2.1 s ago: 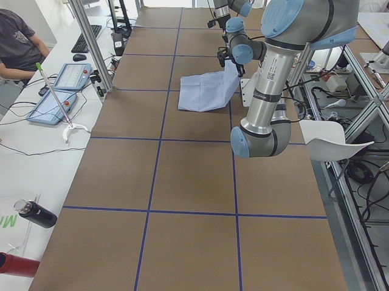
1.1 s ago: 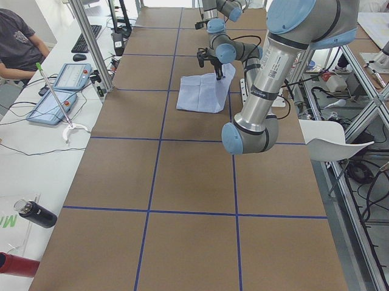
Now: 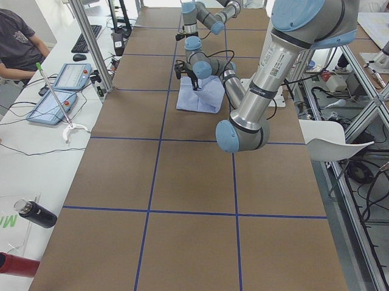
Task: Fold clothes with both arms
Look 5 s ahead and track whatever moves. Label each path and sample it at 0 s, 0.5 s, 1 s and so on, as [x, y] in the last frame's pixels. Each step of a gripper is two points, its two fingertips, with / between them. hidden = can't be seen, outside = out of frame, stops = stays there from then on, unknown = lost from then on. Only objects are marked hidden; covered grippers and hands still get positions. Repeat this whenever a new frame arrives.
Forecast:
robot's left gripper: [193, 90]/[193, 89] [187, 92]/[187, 92] [186, 95]/[186, 95] [186, 96]/[186, 96] [185, 97]/[184, 92] [178, 98]/[174, 86] [173, 102]/[170, 90] [170, 105]/[168, 94] [169, 106]/[167, 94] [169, 107]/[166, 95] [166, 107]/[164, 95]
robot's right gripper: [195, 64]/[195, 64] [191, 67]/[191, 67] [190, 68]/[191, 68] [190, 68]/[190, 68] [187, 69]/[190, 67] [186, 66]/[193, 61] [201, 79]/[203, 73] [200, 89]/[200, 81] [191, 96]/[191, 88] [177, 95]/[177, 87] [170, 92]/[171, 84]

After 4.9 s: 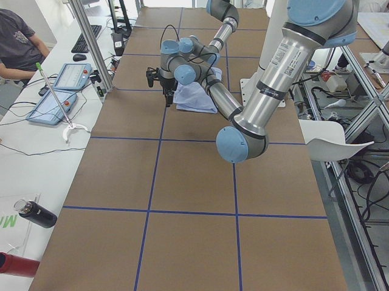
robot's left gripper: [167, 107]/[164, 95] [162, 113]/[161, 101] [154, 124]/[158, 111] [135, 150]/[143, 134] [133, 186]/[144, 168] [144, 216]/[153, 196] [152, 218]/[161, 198] [160, 218]/[168, 197] [162, 219]/[169, 198] [163, 220]/[170, 199] [168, 222]/[174, 201]
robot's right gripper: [171, 93]/[172, 85] [166, 86]/[166, 78] [164, 62]/[164, 54] [166, 31]/[166, 26] [176, 17]/[175, 12] [183, 16]/[182, 11] [189, 16]/[189, 11] [191, 12]/[192, 7] [195, 4]/outside stops

